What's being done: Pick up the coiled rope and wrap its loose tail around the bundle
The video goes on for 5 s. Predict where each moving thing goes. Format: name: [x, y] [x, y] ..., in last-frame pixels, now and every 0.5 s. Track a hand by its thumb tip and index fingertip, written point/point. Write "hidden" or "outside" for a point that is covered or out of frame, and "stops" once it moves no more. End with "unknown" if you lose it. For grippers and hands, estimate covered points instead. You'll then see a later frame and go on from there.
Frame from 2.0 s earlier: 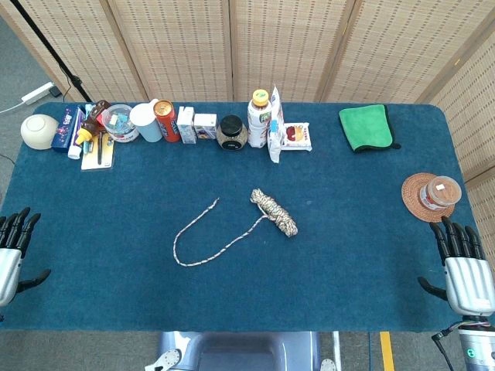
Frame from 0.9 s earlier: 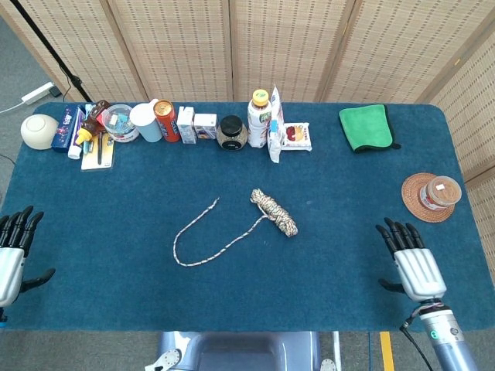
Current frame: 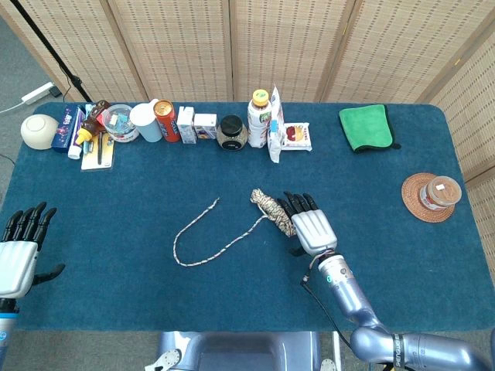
coiled beige rope: [271, 213] [271, 213] [270, 208] [272, 203] [273, 199] [273, 199] [274, 197] [281, 196] [288, 197] [292, 198] [296, 197]
left robot hand: [64, 265]/[56, 209] [61, 263]/[50, 206] [61, 262]/[52, 205] [60, 261]/[50, 205] [61, 262]/[51, 206] [61, 262]/[51, 206] [72, 260]/[67, 204] [89, 251]/[95, 198] [116, 239]/[131, 201] [152, 236]/[169, 216] [177, 244]/[192, 229]
right robot hand: [290, 250]/[278, 199] [283, 237]/[274, 189] [282, 226]/[278, 179] [287, 215]/[282, 171] [292, 212]/[283, 175] [292, 208]/[288, 184] [295, 205]/[291, 185] [302, 206]/[299, 185] [308, 207]/[306, 186] [312, 208]/[309, 186] [316, 207]/[313, 185]

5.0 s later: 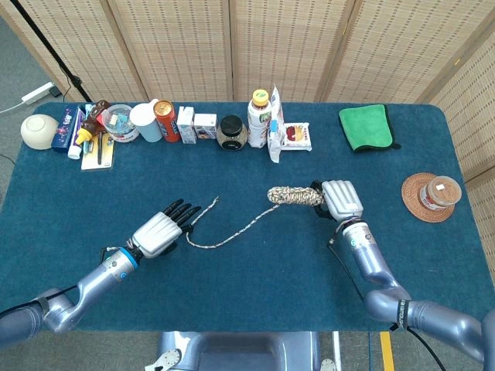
coiled beige rope: [296, 197] [296, 197] [298, 196] [300, 196] [301, 196] [293, 201] [270, 208] [260, 222] [256, 231] [253, 230] [265, 201]
left robot hand: [177, 244]/[192, 229] [186, 241]/[198, 229] [189, 240]/[199, 230] [194, 238]/[200, 231] [193, 233]/[197, 227] [193, 227]/[198, 220] [209, 213]/[214, 204] [224, 170]/[227, 162] [203, 136]/[206, 129] [186, 144]/[189, 137] [191, 175]/[195, 168]
right robot hand: [316, 207]/[313, 185] [316, 207]/[314, 185] [317, 206]/[315, 185] [319, 206]/[317, 184] [320, 206]/[319, 185] [313, 210]/[311, 189] [292, 217]/[287, 197] [283, 230]/[276, 210] [278, 239]/[271, 218] [273, 243]/[268, 219] [278, 219]/[281, 193]

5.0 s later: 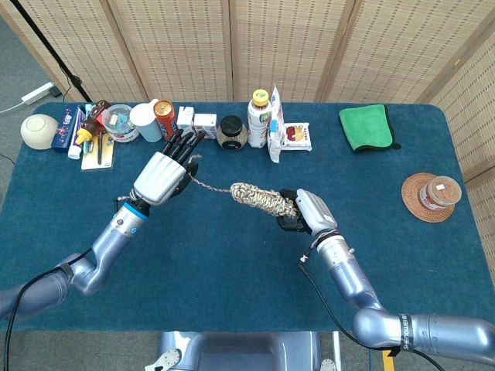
coiled beige rope: [265, 201] [265, 186] [256, 195] [250, 207] [249, 221] [246, 236] [242, 242] [249, 219] [259, 197] [266, 185] [269, 185]
left robot hand: [191, 175]/[195, 168] [206, 209]/[210, 202] [221, 213]/[225, 207] [241, 208]/[245, 201] [248, 184]/[251, 178] [228, 159]/[230, 153] [221, 165]/[224, 159] [212, 188]/[215, 182] [212, 208]/[215, 200] [212, 216]/[216, 209] [219, 230]/[223, 225]
right robot hand: [278, 219]/[281, 193] [279, 203]/[284, 182] [272, 211]/[276, 190] [265, 221]/[268, 200] [265, 232]/[266, 211] [266, 248]/[263, 226] [261, 256]/[258, 231] [265, 235]/[265, 211] [272, 214]/[275, 191] [278, 202]/[284, 181] [282, 201]/[288, 181]

